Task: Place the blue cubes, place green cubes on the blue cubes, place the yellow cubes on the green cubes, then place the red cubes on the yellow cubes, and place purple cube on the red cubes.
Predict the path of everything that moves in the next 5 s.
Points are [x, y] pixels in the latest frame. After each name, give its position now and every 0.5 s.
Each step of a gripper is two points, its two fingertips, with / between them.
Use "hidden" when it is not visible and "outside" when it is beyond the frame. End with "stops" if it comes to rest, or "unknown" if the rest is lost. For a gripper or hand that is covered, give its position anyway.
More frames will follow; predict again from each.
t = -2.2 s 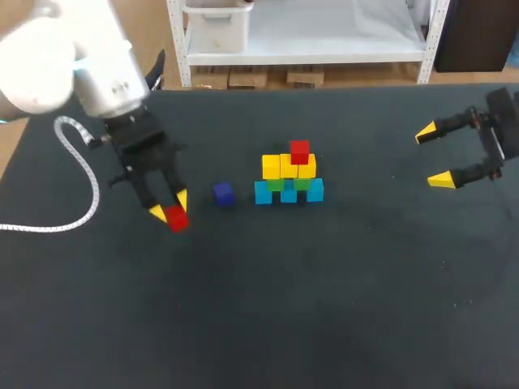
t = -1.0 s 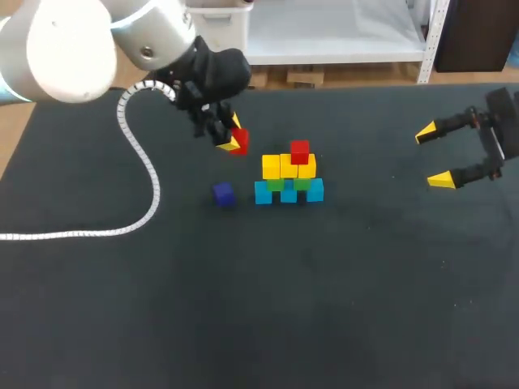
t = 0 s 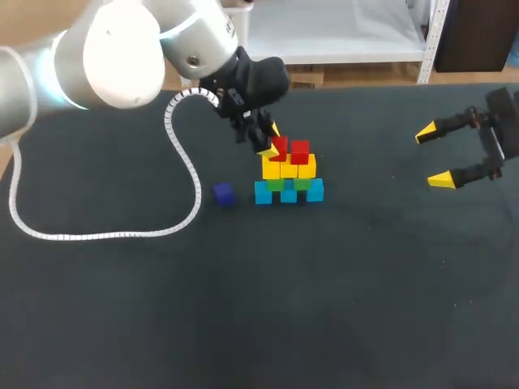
purple cube: [224, 194] [224, 194] [224, 194] [224, 194] [224, 194] [224, 194] [224, 194] [224, 194] [224, 194] [223, 183] [221, 169]
robot's left gripper: [275, 141]/[274, 153] [277, 142]/[277, 154] [277, 143]/[277, 155] [278, 145]/[278, 156] [278, 143]/[278, 159] [260, 130]/[266, 163] [214, 155]/[226, 187] [210, 171]/[228, 205] [212, 179]/[227, 211] [219, 187]/[227, 205] [219, 164]/[223, 176]

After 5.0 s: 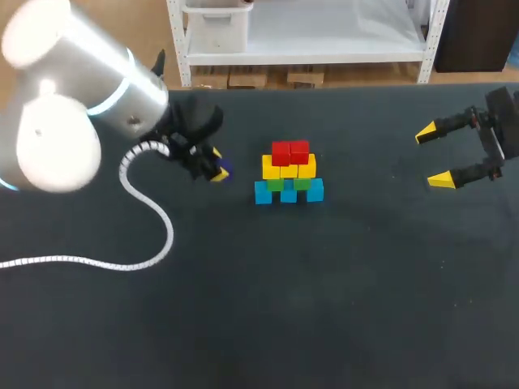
purple cube: [221, 169] [241, 118] [277, 124] [289, 130] [291, 139] stops
robot's left gripper: [219, 164]/[223, 176] [240, 112]/[240, 125] [277, 117]/[276, 130] [290, 124]/[289, 136] [291, 132]/[291, 144] [288, 134]/[288, 146] [290, 132]/[290, 147] [257, 93]/[265, 129] [192, 71]/[204, 115] [182, 74]/[197, 121] [208, 70]/[208, 115]

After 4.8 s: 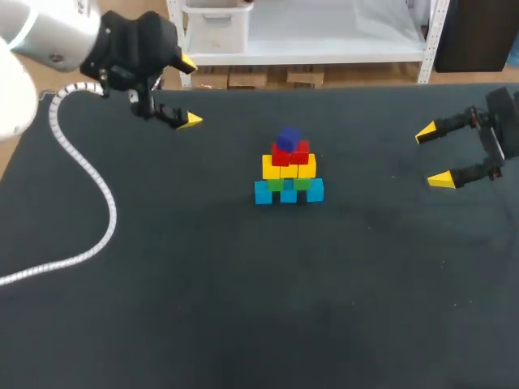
robot's left gripper: [193, 72]/[197, 119] [227, 83]/[224, 107] [249, 116]/[249, 116] [253, 134]/[253, 134] [258, 133]/[258, 134] [267, 136]/[267, 136] [268, 137]/[268, 137] [270, 136]/[270, 136] [271, 138]/[271, 138] [271, 139]/[271, 139] [274, 141]/[274, 141]

